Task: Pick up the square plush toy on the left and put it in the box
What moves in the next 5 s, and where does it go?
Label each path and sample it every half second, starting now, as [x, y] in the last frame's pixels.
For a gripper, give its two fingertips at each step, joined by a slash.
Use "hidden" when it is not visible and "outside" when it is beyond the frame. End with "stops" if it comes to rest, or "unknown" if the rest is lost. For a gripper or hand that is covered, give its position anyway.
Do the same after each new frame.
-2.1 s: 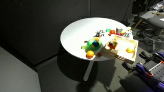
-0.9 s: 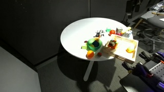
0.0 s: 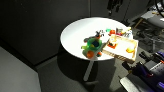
gripper: [118, 13]/[111, 16] [110, 13]/[104, 16] [108, 15]/[102, 18] [109, 16]/[102, 18] [108, 16]/[102, 19] [108, 20]/[102, 23] [107, 23]/[101, 26] [106, 26]/[100, 28] [104, 28]/[99, 30] [103, 29]/[98, 31] [103, 30]/[97, 32]

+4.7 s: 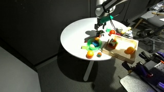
black and white patterned plush cube: [100, 34] [100, 34] [101, 34] [102, 34] [102, 33] [103, 31] [104, 28] [107, 27] [111, 27] [116, 29] [120, 32]
gripper: [103, 29]/[97, 31] [103, 30]/[97, 32] [104, 30]/[98, 32] [105, 30]/[99, 33] [104, 31]/[101, 33] [104, 29]/[102, 30] [105, 26]/[104, 26] [107, 24]/[106, 25] [112, 24]/[111, 25] [116, 26]/[115, 27] [119, 30]/[119, 30]

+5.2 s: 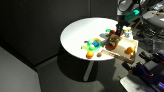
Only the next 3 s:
black and white patterned plush cube: [122, 33] [122, 37] [122, 41] stops
gripper: [121, 30]/[120, 31] [124, 29]/[119, 32] [124, 26]/[118, 30] [121, 24]/[115, 27] [119, 22]/[112, 24] [118, 20]/[109, 22] [123, 18]/[114, 21]

